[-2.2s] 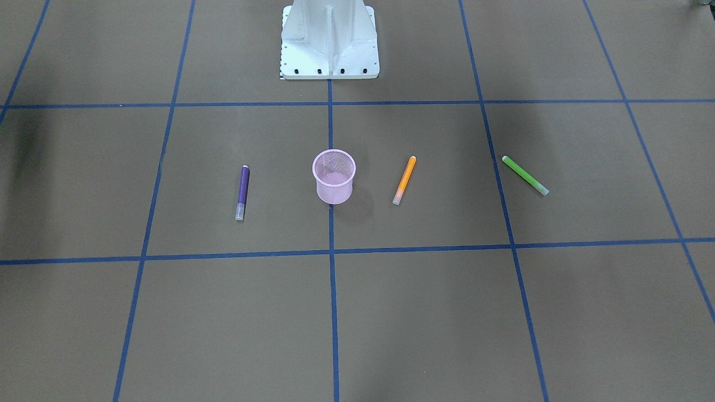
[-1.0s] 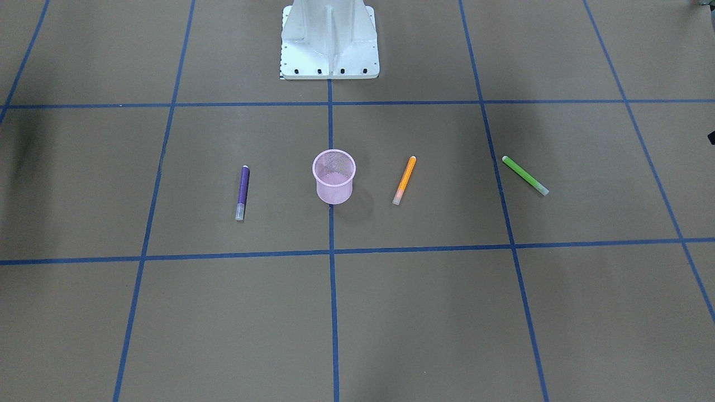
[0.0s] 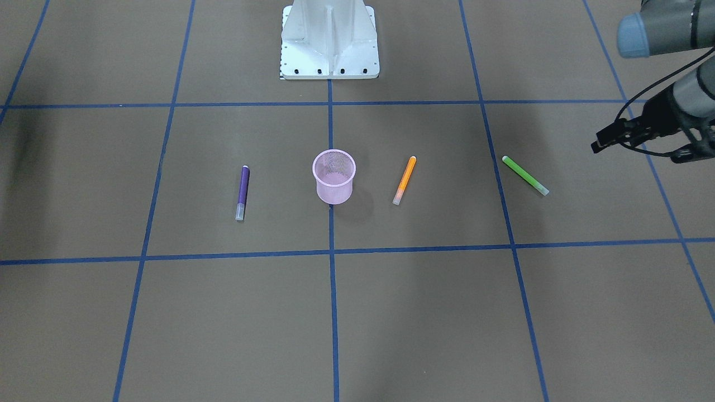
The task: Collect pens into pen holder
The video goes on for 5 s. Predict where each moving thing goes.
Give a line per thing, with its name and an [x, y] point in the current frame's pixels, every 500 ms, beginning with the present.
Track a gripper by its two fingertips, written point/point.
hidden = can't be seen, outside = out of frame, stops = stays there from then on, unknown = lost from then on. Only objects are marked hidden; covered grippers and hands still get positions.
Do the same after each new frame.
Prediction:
green pen: [525, 175] [525, 175] [525, 175] [525, 175] [526, 175] [505, 166] [462, 151] [420, 142] [380, 153] [340, 164] [328, 169]
robot's left gripper: [605, 145]/[571, 153] [563, 162]/[532, 174] [547, 168]/[521, 182] [544, 172]/[521, 184] [539, 176]/[524, 183] [531, 178]/[525, 180] [486, 154]/[479, 155] [412, 142]/[405, 139] [342, 149]/[335, 145] [324, 170]/[318, 166] [323, 176]/[316, 172]

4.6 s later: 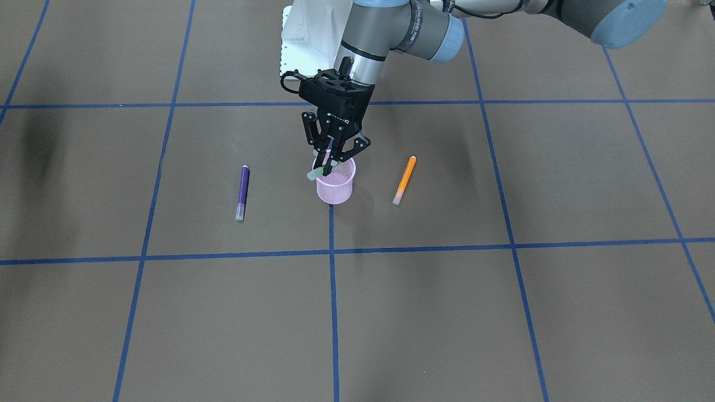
robot's left gripper: [324, 173]/[317, 170] [326, 178]/[313, 170] [386, 176]/[347, 158] [481, 191]/[438, 176] [555, 200]/[506, 185] [580, 204]/[529, 190] stops

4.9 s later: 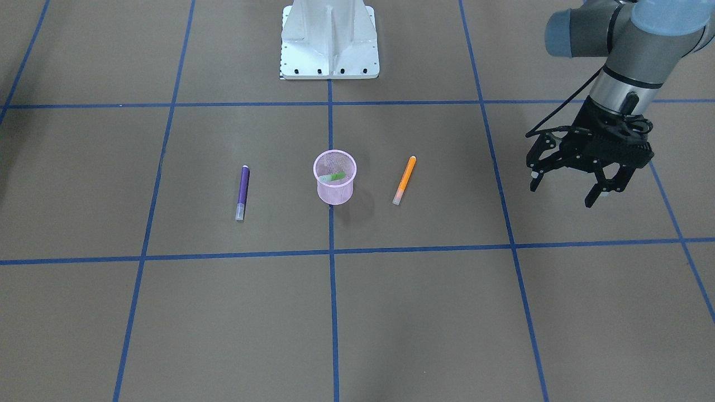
yellow pen: hidden hidden hidden [122, 238] [209, 205] [290, 174] [315, 166] [328, 168] [332, 176] stops
robot's left gripper: [584, 205]/[534, 190] [587, 204]/[537, 190] [597, 200]/[547, 184] [601, 203]/[551, 188] [606, 208]/[556, 194] [607, 210]/[557, 196] [607, 210]/[557, 196] [606, 210]/[556, 197] [551, 209]/[504, 196] [463, 186]/[424, 169] [432, 186]/[400, 169]
robot's right gripper: outside outside outside [103, 248]/[96, 249] [236, 203]/[229, 205] [300, 169]/[292, 170] [317, 166]/[309, 168] [324, 163]/[314, 165] [321, 158]/[280, 164] [224, 187]/[180, 191] [163, 197]/[119, 199]

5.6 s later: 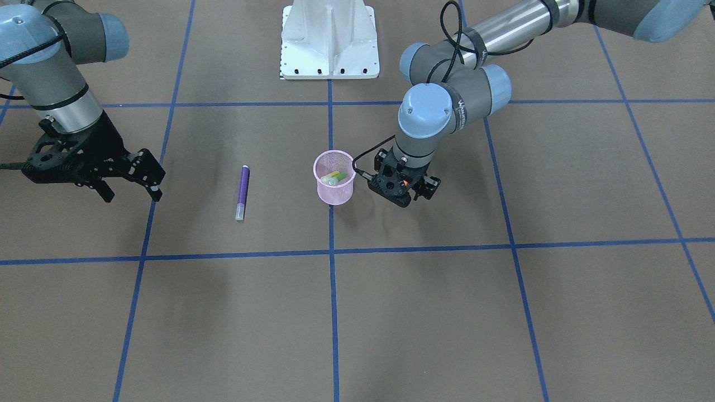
orange pen: [404, 180] [404, 180] [404, 180] [404, 180] [403, 179] [383, 169] [356, 161] [338, 162] [335, 170] stops
robot's left gripper: [415, 197]/[387, 181] [413, 197]/[391, 184] [412, 195]/[392, 184] [410, 194]/[395, 185] [404, 190]/[399, 187] [393, 181]/[386, 177] [353, 167]/[346, 163] [330, 165]/[323, 161] [331, 170]/[318, 164] [362, 171]/[319, 154] [460, 201]/[415, 189]
robot's right gripper: [157, 198]/[113, 200] [159, 199]/[114, 200] [160, 199]/[116, 200] [161, 199]/[116, 200] [161, 199]/[117, 200] [162, 198]/[118, 199] [165, 199]/[121, 200] [166, 199]/[122, 201] [167, 199]/[123, 201] [207, 193]/[165, 196] [252, 197]/[213, 197]

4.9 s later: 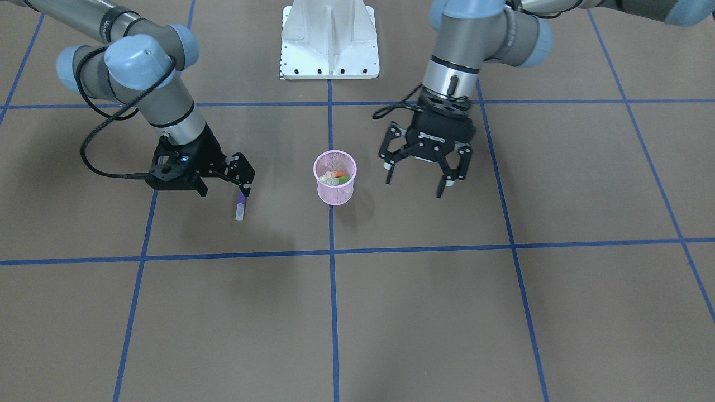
purple pen: [242, 192] [242, 192] [242, 192] [242, 192] [244, 192] [247, 190] [250, 189] [259, 181] [271, 172] [292, 172] [313, 173]
robot's left gripper: [446, 198]/[400, 186] [492, 204]/[446, 193] [497, 201]/[451, 191] [497, 201]/[451, 191] [497, 201]/[451, 191] [497, 201]/[451, 192] [497, 201]/[450, 192] [500, 203]/[453, 193] [507, 205]/[459, 196] [513, 206]/[466, 198] [513, 206]/[467, 198]
robot's right gripper: [248, 195]/[209, 195] [254, 201]/[214, 200] [255, 208]/[220, 205] [250, 205]/[224, 204] [251, 203]/[229, 201] [246, 201]/[239, 200] [250, 198]/[243, 197] [256, 189]/[248, 188] [290, 168]/[282, 168] [321, 165]/[313, 165] [328, 163]/[320, 163]

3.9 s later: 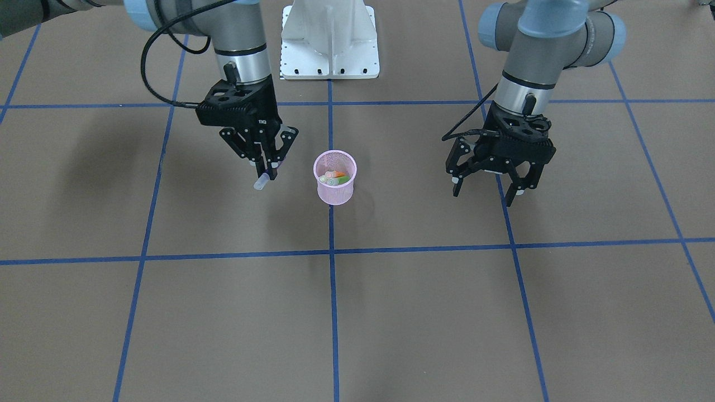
purple pen: [268, 172] [289, 172] [310, 173] [331, 173] stops
robot's left gripper: [506, 205]/[459, 196] [512, 206]/[466, 198] [513, 206]/[467, 198] [512, 205]/[466, 197] [537, 207]/[489, 198] [637, 196]/[588, 184] [711, 178]/[662, 169] outside/[710, 159] outside outside outside
robot's right gripper: [285, 170]/[277, 170] [318, 164]/[310, 164] [328, 164]/[320, 163] [340, 161]/[313, 160] [312, 160]/[267, 159] [161, 202]/[109, 201] outside outside outside outside outside

